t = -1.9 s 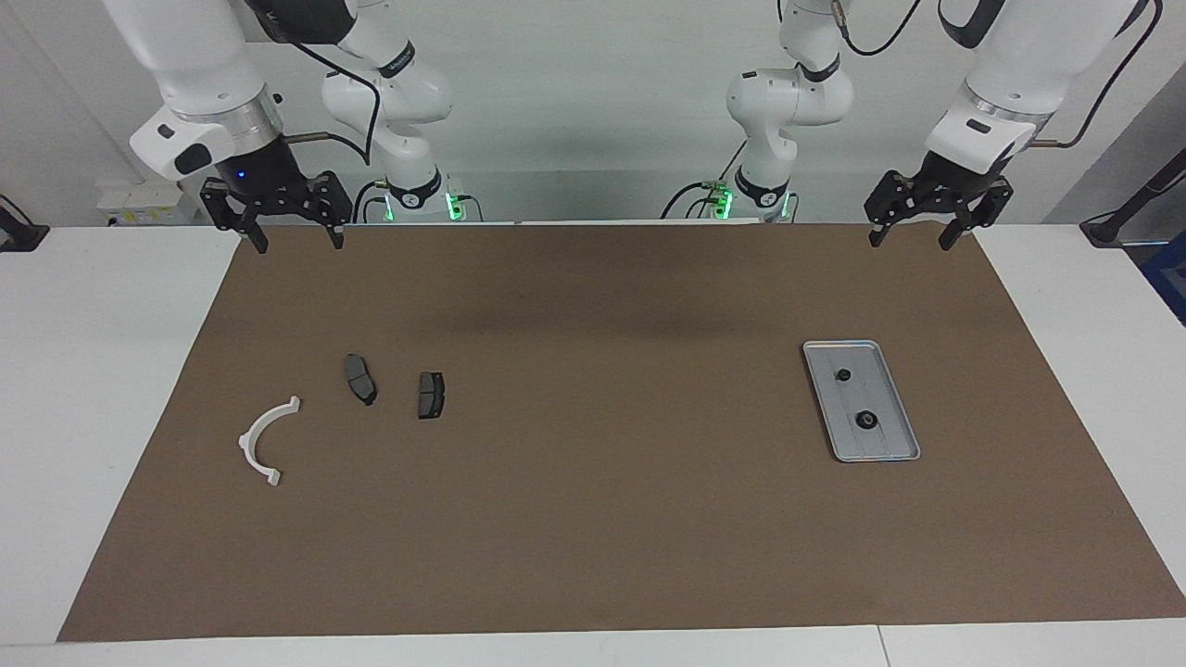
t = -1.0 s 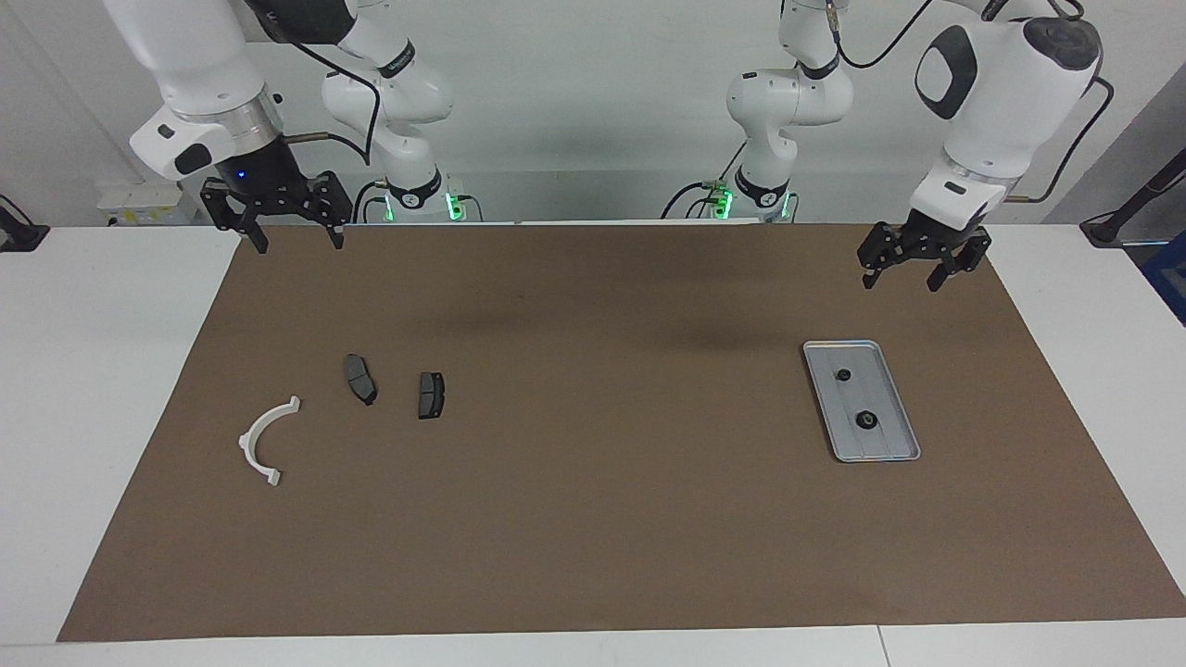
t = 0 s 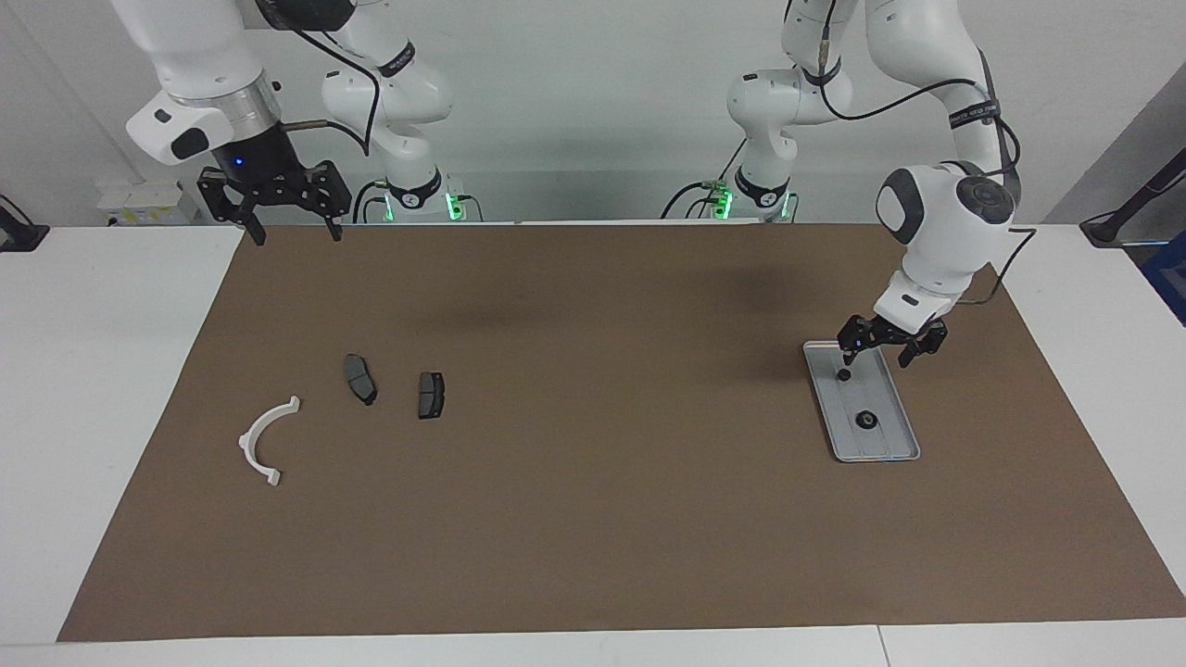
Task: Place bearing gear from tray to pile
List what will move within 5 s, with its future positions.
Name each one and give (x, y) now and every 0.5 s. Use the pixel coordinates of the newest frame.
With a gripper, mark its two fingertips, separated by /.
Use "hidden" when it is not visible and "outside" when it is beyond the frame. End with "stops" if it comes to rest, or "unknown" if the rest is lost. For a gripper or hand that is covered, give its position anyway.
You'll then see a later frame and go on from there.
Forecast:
small black bearing gear: (843, 374) (843, 374) (843, 374) (843, 374) (843, 374) (844, 374) (834, 366) (683, 352) (646, 371) stops
robot's left gripper: (850, 363)/(902, 365) (839, 369)/(889, 370) (830, 367)/(877, 368) (827, 370)/(870, 371) (828, 376)/(863, 377) (839, 382)/(851, 382) (830, 370)/(843, 369) (675, 355)/(687, 352) (644, 377)/(655, 374) (632, 380)/(643, 376) (627, 384)/(651, 376)
robot's right gripper: (264, 240)/(335, 237) (272, 259)/(342, 255) (280, 273)/(347, 272) (316, 307)/(378, 310) (353, 329)/(412, 335) (387, 355)/(443, 362) stops

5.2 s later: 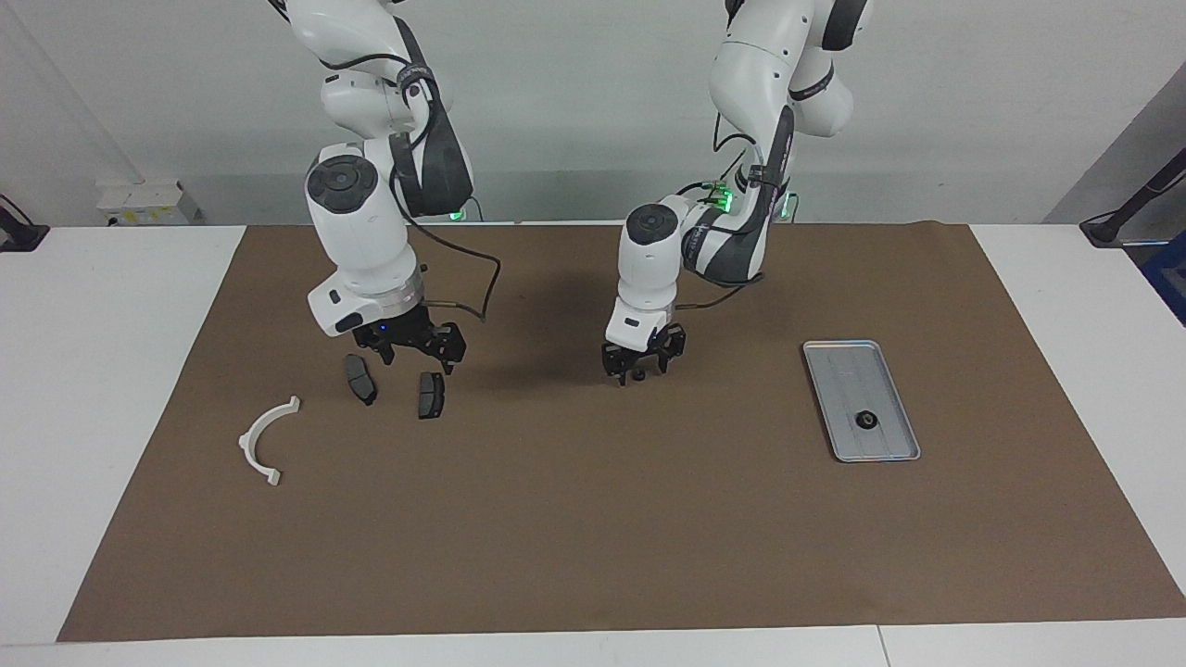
robot's left gripper: (623, 385)/(658, 374) (730, 389)/(778, 380) (884, 382)/(936, 380) (875, 406)/(918, 405) (857, 411)/(899, 410) (848, 411)/(888, 410) (844, 416)/(884, 416) (846, 420)/(883, 419) (855, 422)/(873, 422) (867, 419)/(886, 419) (870, 406)/(890, 405)
robot's right gripper: (392, 362)/(447, 371) (403, 358)/(457, 370) (491, 329)/(540, 348) (549, 329)/(598, 351) (597, 345)/(643, 368) (624, 365)/(669, 387) (627, 363)/(669, 386) (625, 358)/(667, 380) (622, 356)/(661, 376) (625, 363)/(659, 380) (625, 367)/(651, 381)

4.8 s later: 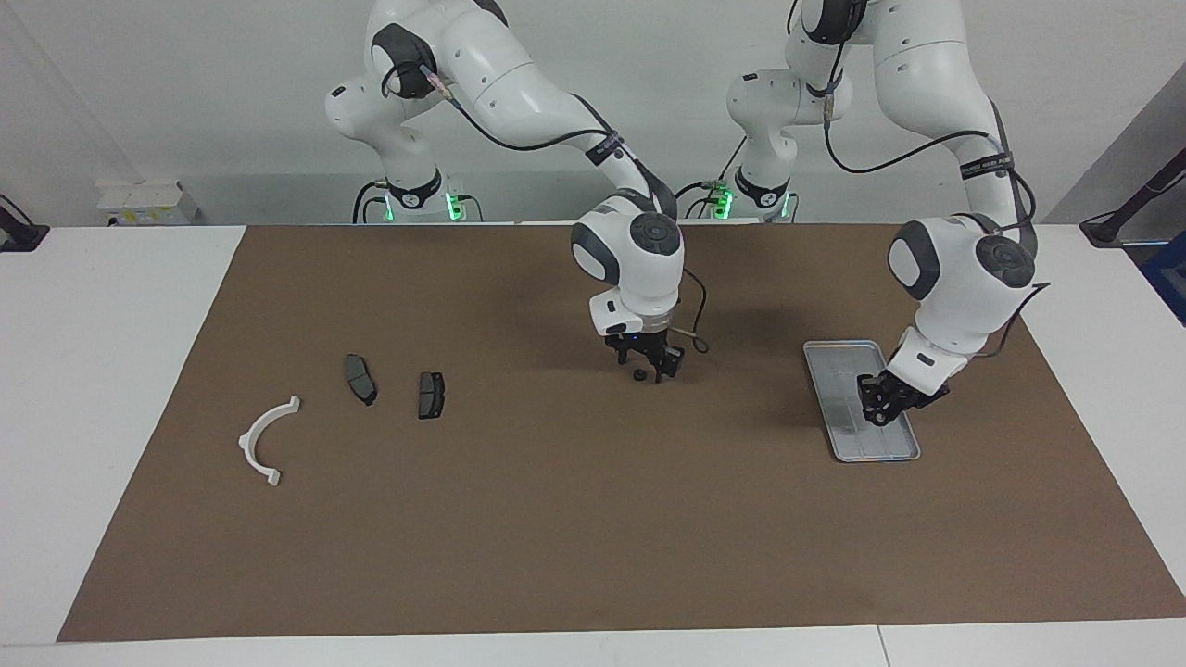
small black bearing gear: (639, 374) (639, 374) (633, 374) (596, 374) (501, 385) (393, 424) (373, 459) (367, 477) (356, 485) stops
large black bearing gear: (875, 415) (861, 404) (847, 408) (822, 409) (719, 385) (631, 356) (610, 368) stops
robot's left gripper: (882, 411)/(902, 411) (856, 406)/(876, 405) (843, 411)/(863, 410) (834, 414)/(852, 412) (711, 393)/(729, 388) (620, 360)/(637, 356) (600, 375)/(617, 370) (598, 381)/(615, 377) (598, 382)/(616, 378) (591, 385)/(634, 374) (732, 382)/(786, 367)
robot's right gripper: (624, 366)/(656, 382) (629, 370)/(644, 378) (631, 371)/(641, 376) (603, 374)/(614, 379) (496, 374)/(511, 377) (385, 421)/(400, 420) (370, 459)/(384, 459) (353, 481)/(367, 480) (341, 488)/(355, 487) (339, 488)/(358, 487) (328, 474)/(386, 469)

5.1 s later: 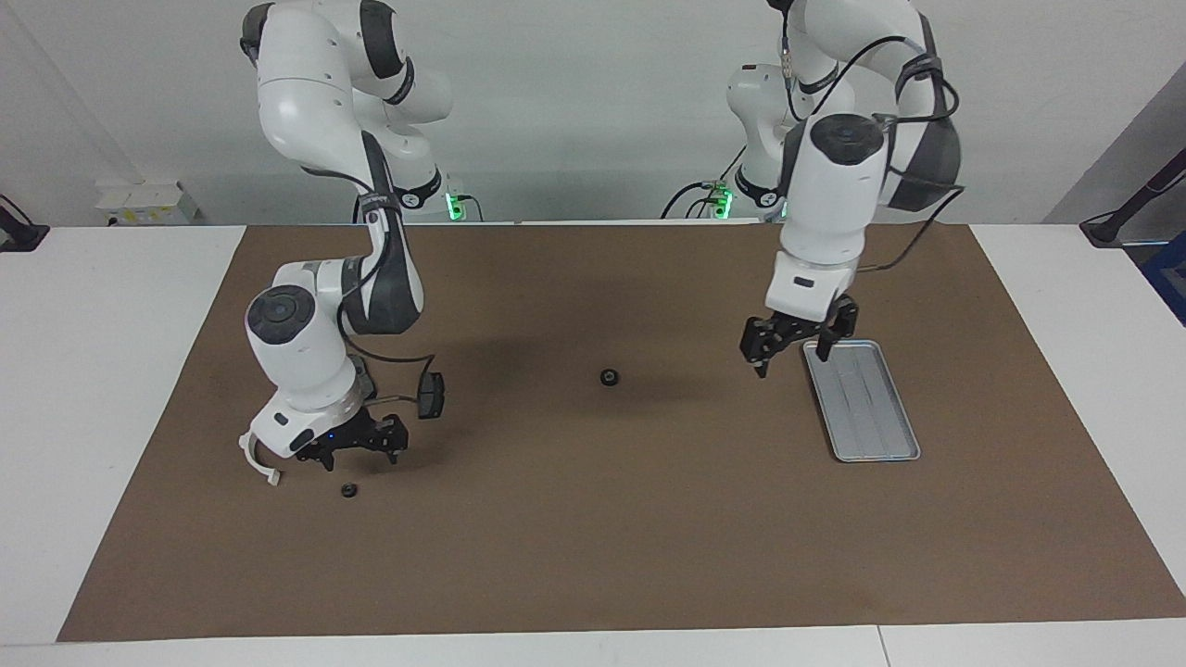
large black bearing gear: (608, 376) (608, 376) (608, 376) (608, 376) (608, 376) (608, 376) (608, 376) (607, 376) (585, 378) (495, 391) (421, 426)
robot's left gripper: (767, 373)/(823, 358) (927, 299)/(988, 288) (949, 237)/(1011, 225) (925, 227)/(987, 218) (921, 226)/(983, 218) (916, 223)/(979, 216) (910, 224)/(973, 218) (900, 224)/(964, 219) (895, 223)/(959, 221) stops
robot's right gripper: (333, 466)/(392, 460) (426, 397)/(483, 407) (524, 354)/(572, 378) (562, 342)/(608, 365) (590, 358)/(632, 380) (591, 372)/(632, 393) (593, 375)/(627, 392) (601, 379)/(617, 387) (588, 377)/(604, 386) (484, 391)/(504, 397) (408, 431)/(429, 434)

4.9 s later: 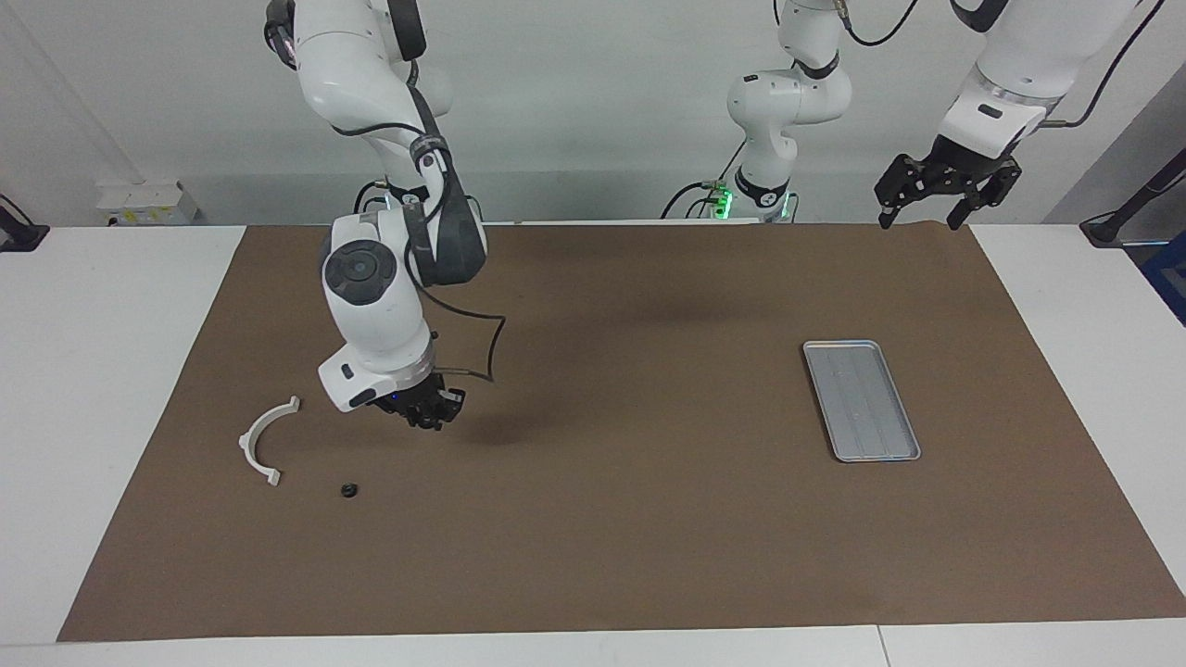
large black bearing gear: (424, 419) (409, 452) (403, 469) stops
robot's right gripper: (416, 423)/(438, 426) (400, 457)/(421, 459) (395, 478)/(415, 479) (385, 480)/(414, 482) (362, 452)/(418, 456) (336, 410)/(397, 406) (303, 330)/(369, 328) (296, 220)/(363, 220) (290, 217)/(356, 219) (283, 228)/(349, 230) (278, 230)/(345, 233)

